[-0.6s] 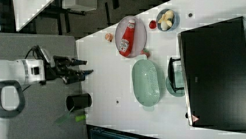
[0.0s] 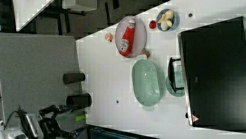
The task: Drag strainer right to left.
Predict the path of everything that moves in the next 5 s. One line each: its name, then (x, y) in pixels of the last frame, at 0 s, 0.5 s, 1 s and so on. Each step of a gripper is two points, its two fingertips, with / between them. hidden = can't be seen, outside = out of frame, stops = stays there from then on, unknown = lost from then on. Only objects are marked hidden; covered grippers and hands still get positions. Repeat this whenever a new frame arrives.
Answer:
green oval strainer: (146, 83) (146, 83) (146, 83) (146, 83) (144, 82) (139, 82) (132, 82) (124, 84) (120, 83) (116, 83) (110, 83)
black robot gripper: (78, 107)/(87, 127) (113, 89)/(120, 106) (138, 76)/(143, 92) (145, 72)/(148, 87) (143, 74)/(146, 89) (138, 75)/(140, 89) (130, 76)/(132, 90) (124, 78)/(125, 92) (120, 76)/(121, 89) (115, 76)/(116, 89) (110, 78)/(111, 90)

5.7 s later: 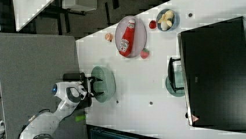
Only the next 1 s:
black robot gripper: (103, 80)/(104, 92) (86, 78)/(89, 94) (75, 77)/(79, 94)

